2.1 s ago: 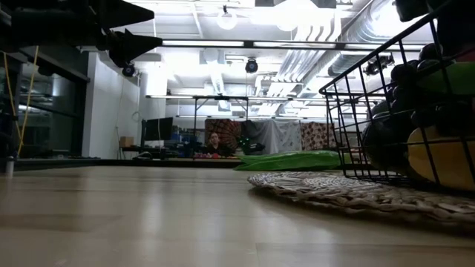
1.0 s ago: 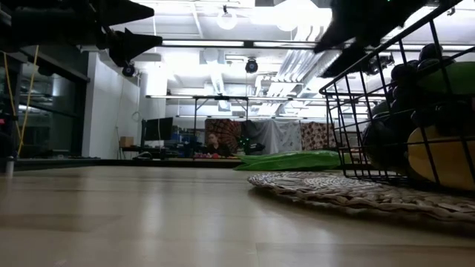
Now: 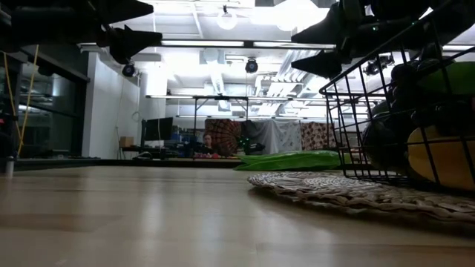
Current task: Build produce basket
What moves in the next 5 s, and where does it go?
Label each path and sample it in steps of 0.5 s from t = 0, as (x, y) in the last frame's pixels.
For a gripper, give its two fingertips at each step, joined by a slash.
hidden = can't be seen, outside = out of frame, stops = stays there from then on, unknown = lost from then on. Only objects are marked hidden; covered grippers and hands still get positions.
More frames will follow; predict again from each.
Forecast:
green corn cob in husk: (298, 161) (298, 161) (298, 161) (299, 161) (300, 162) (302, 160) (305, 159) (297, 154) (301, 158) (309, 162) (310, 162)
robot's right gripper: (292, 40)/(291, 64) (302, 93)/(322, 99) (323, 141)/(336, 133) (315, 157)/(330, 147) (317, 160)/(329, 150) (326, 160)/(334, 152) (341, 154)/(341, 154) (332, 145)/(332, 145) (322, 107)/(322, 107) (325, 130)/(325, 130) (312, 129)/(319, 131)

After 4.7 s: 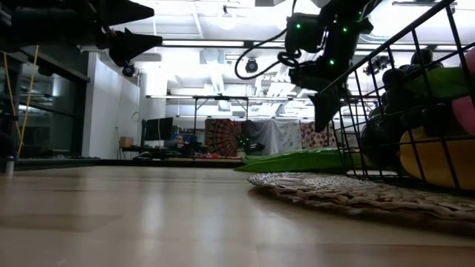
green corn cob in husk: (310, 162) (310, 162) (310, 162) (310, 162) (310, 162) (310, 162) (282, 121) (254, 80) (246, 63) (246, 62) (254, 52)
robot's left gripper: (164, 27)/(155, 2) (163, 27)/(156, 2) (163, 27)/(156, 2) (163, 27)/(156, 2) (163, 27)/(156, 2) (164, 27)/(156, 2) (163, 27)/(156, 3) (164, 28)/(161, 3) (175, 40)/(175, 19) (174, 42)/(176, 22) (176, 37)/(174, 17)
robot's right gripper: (319, 130)/(320, 130) (309, 129)/(322, 131) (308, 134)/(324, 136) (313, 173)/(328, 167) (305, 171)/(320, 166) (303, 169)/(314, 166) (289, 149)/(294, 149) (245, 84)/(249, 91) (240, 70)/(244, 77) (240, 67)/(244, 75) (240, 66)/(244, 73)

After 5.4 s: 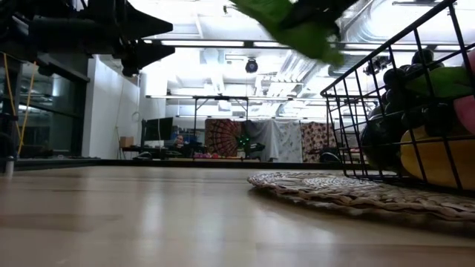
green corn cob in husk: (284, 19) (379, 15) (422, 48) (439, 64) (440, 66) (441, 69) (442, 71) stops
robot's left gripper: (176, 37)/(174, 17) (176, 36)/(174, 16) (178, 30)/(176, 10) (178, 30)/(176, 10) (178, 30)/(176, 11) (178, 30)/(176, 10) (178, 30)/(176, 10) (178, 30)/(176, 10) (180, 19)/outside (181, 24)/outside (180, 27)/(175, 7)
robot's right gripper: (279, 30)/(284, 38) (383, 19)/(392, 30) (454, 47)/(473, 51) outside outside outside outside outside/(474, 14) (313, 34)/(324, 44) (253, 76)/(260, 88) (247, 39)/(249, 56)

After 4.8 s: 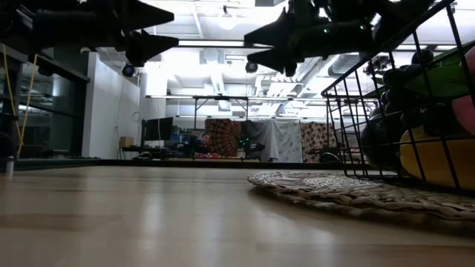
red pomegranate: hidden hidden hidden hidden hidden hidden hidden hidden hidden (0, 120) (124, 80)
robot's left gripper: (180, 28)/(176, 7) (180, 28)/(175, 7) (180, 28)/(175, 7) (186, 25)/outside (52, 73)/outside outside outside outside outside outside (208, 29)/(200, 17)
robot's right gripper: (245, 38)/(247, 55) (247, 42)/(249, 59) (247, 42)/(249, 57) (247, 42)/(249, 57) (247, 42)/(249, 58) (247, 42)/(249, 59) (247, 44)/(249, 60) (247, 45)/(249, 62) (247, 46)/(249, 62) (248, 52)/(250, 66) (249, 61)/(253, 73)

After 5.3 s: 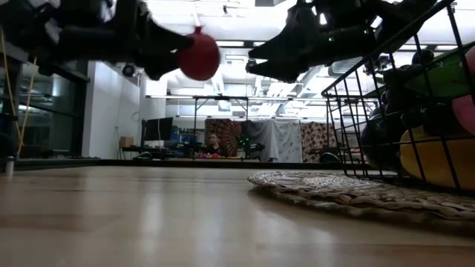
red pomegranate: (198, 56) (190, 51) (191, 43) (192, 43) (201, 42) (265, 33) (338, 35) (359, 52) (360, 85) stops
robot's left gripper: (198, 45)/(195, 31) (189, 47)/(185, 29) (192, 38)/(185, 18) (192, 38)/(185, 18) (195, 36)/(191, 13) (253, 20)/outside (336, 34)/(348, 8) (342, 33)/(361, 6) (302, 47)/(315, 24) (186, 9)/outside (168, 14)/outside
robot's right gripper: (250, 56)/(250, 70) (249, 50)/(249, 63) (249, 50)/(249, 63) (249, 50)/(249, 63) (244, 35)/(245, 53) outside/(267, 8) outside/(275, 10) outside/(275, 9) outside/(280, 7) (281, 0)/(284, 19) (280, 2)/(280, 22)

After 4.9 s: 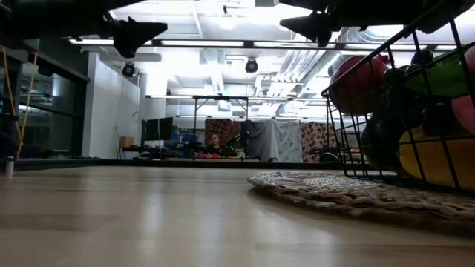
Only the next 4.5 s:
robot's left gripper: (168, 11)/outside (158, 34)/(157, 18) (141, 35)/(140, 34) (134, 51)/(134, 51) (121, 44)/(121, 44) stops
robot's right gripper: outside/(280, 20) (280, 5)/(280, 24) (280, 5)/(280, 25) (280, 4)/(280, 26) (280, 11)/(281, 35) (315, 21)/(314, 32) (361, 10)/(361, 11) (375, 14)/(374, 15) (375, 21)/(374, 22) (373, 57)/(372, 58)

